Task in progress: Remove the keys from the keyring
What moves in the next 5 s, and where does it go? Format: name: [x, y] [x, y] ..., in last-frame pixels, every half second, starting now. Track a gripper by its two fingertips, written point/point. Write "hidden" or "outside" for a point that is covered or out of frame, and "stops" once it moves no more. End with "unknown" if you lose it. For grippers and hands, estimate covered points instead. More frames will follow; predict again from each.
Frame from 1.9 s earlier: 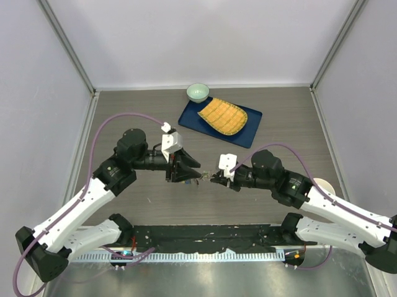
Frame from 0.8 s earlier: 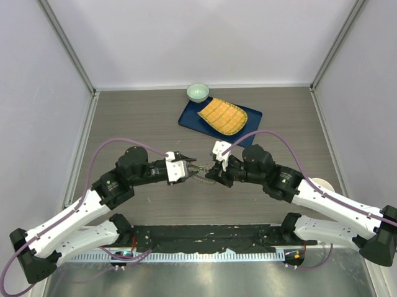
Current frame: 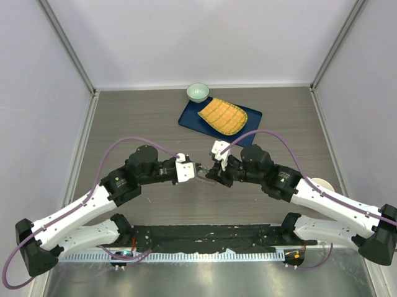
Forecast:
large metal keyring with keys: [203, 174] [204, 173] [209, 173] [206, 173] [203, 173] [202, 175] [206, 175] [210, 172] [213, 172] [214, 175] [213, 179]
robot's left gripper: [201, 165]/[201, 168] [201, 163]/[201, 163] [200, 156]/[200, 156] [200, 157]/[200, 157] [201, 157]/[201, 157] [202, 159]/[202, 159] [204, 161]/[204, 161] [197, 152]/[203, 162] [200, 157]/[206, 171] [209, 160]/[212, 169] [199, 161]/[202, 176]
robot's right gripper: [207, 174]/[207, 173] [207, 172]/[207, 171] [206, 167]/[209, 162] [208, 161]/[212, 154] [214, 167]/[219, 160] [204, 174]/[209, 165] [203, 163]/[203, 163] [210, 155]/[210, 155] [212, 157]/[212, 157] [211, 159]/[211, 159] [210, 163]/[210, 163]

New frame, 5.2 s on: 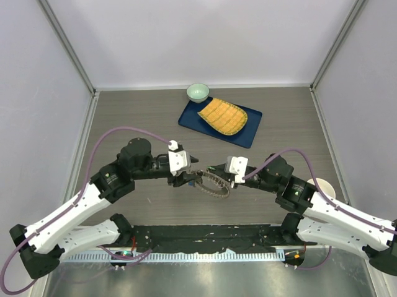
large metal keyring with keys: [212, 184] [214, 185] [213, 174] [213, 173] [213, 172] [213, 171] [212, 172] [211, 174] [209, 175] [210, 176] [213, 177]
robot's left gripper: [198, 161]/[201, 175] [201, 162]/[203, 175] [203, 160]/[205, 168] [207, 155]/[210, 161] [206, 154]/[210, 163] [207, 152]/[211, 160] [209, 155]/[209, 155] [206, 156]/[206, 156] [208, 158]/[208, 158] [208, 164]/[208, 164] [207, 164]/[207, 164]
robot's right gripper: [208, 168]/[208, 168] [207, 168]/[207, 168] [209, 159]/[209, 159] [210, 156]/[210, 156] [210, 155]/[210, 155] [209, 154]/[210, 154] [211, 154]/[211, 154] [214, 158]/[214, 158] [213, 157]/[213, 157] [212, 156]/[212, 156] [212, 154]/[212, 154]

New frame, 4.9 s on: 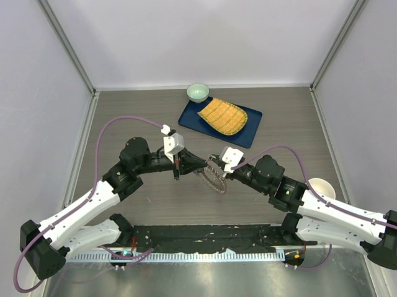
large metal keyring with keys: [213, 178] [212, 175] [208, 170] [204, 173] [208, 172] [206, 171] [203, 169] [205, 170] [210, 173] [216, 170] [216, 169]
robot's left gripper: [207, 164]/[207, 164] [206, 163]/[206, 163] [205, 160]/[205, 160] [203, 157]/[203, 157] [200, 153]/[202, 156] [200, 146]/[204, 157] [206, 148]/[208, 157] [208, 151]/[209, 153] [208, 153]/[208, 153] [210, 148]/[210, 148] [211, 150]/[211, 150]
robot's right gripper: [212, 154]/[212, 154] [212, 150]/[212, 150] [211, 146]/[211, 146] [212, 152]/[212, 152] [212, 154]/[212, 154] [211, 151]/[211, 151] [211, 151]/[211, 151] [211, 151]/[211, 151] [213, 152]/[213, 152] [214, 154]/[214, 154] [216, 148]/[216, 148]

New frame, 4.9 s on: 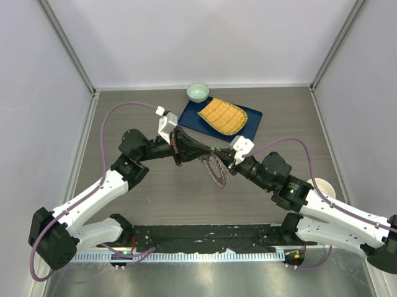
large metal keyring with keys: [215, 170] [223, 159] [219, 164] [221, 163] [219, 163] [221, 163] [222, 163] [222, 169] [221, 170] [220, 171] [218, 173]
robot's left gripper: [211, 150]/[211, 150] [210, 156]/[210, 156] [206, 135]/[209, 143] [215, 144]/[217, 149] [218, 143]/[220, 147] [219, 146]/[220, 148] [220, 150]/[220, 150] [220, 151]/[220, 151] [219, 153]/[219, 153] [218, 156]/[218, 156] [216, 159]/[216, 159]
robot's right gripper: [215, 149]/[216, 149] [221, 143]/[221, 143] [221, 144]/[221, 144] [220, 144]/[220, 144] [220, 144]/[220, 144] [220, 145]/[220, 145] [222, 144]/[222, 143] [221, 145]/[221, 145] [220, 143]/[220, 143] [220, 144]/[220, 144] [217, 145]/[217, 145]

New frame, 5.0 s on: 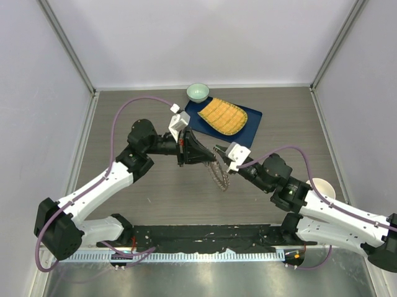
large metal keyring with keys: [218, 173] [216, 172] [212, 173] [212, 171] [213, 164] [211, 159] [211, 160] [210, 165] [212, 166] [210, 165] [211, 168]
robot's left gripper: [215, 159]/[215, 159] [212, 161]/[212, 161] [210, 160]/[210, 160] [208, 158]/[208, 158] [205, 160]/[205, 160] [196, 141]/[200, 149] [204, 135]/[207, 145] [210, 140]/[210, 150] [211, 146]/[211, 147] stops

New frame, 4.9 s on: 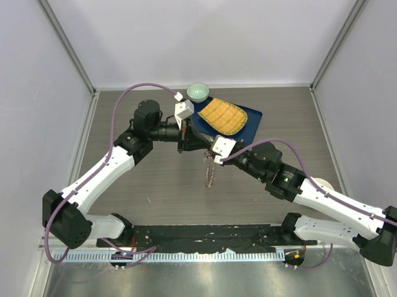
large metal keyring with keys: [210, 166] [216, 176] [212, 173] [207, 169] [203, 168] [202, 169] [202, 169] [202, 169] [210, 160] [207, 161] [219, 180]
robot's left gripper: [212, 146]/[212, 146] [217, 158]/[217, 158] [217, 156]/[217, 156] [210, 148]/[210, 148] [203, 145]/[203, 145] [203, 145]/[203, 145] [203, 145]/[203, 145] [203, 144]/[203, 146] [190, 133]/[194, 146] [185, 120]/[193, 129] [183, 123]/[191, 126]
robot's right gripper: [212, 139]/[212, 139] [206, 130]/[214, 118] [217, 120]/[231, 110] [226, 131]/[234, 125] [212, 150]/[215, 143] [209, 144]/[210, 140] [207, 144]/[208, 142] [208, 144]/[208, 144] [215, 144]/[215, 144] [217, 145]/[217, 145] [227, 159]/[227, 159]

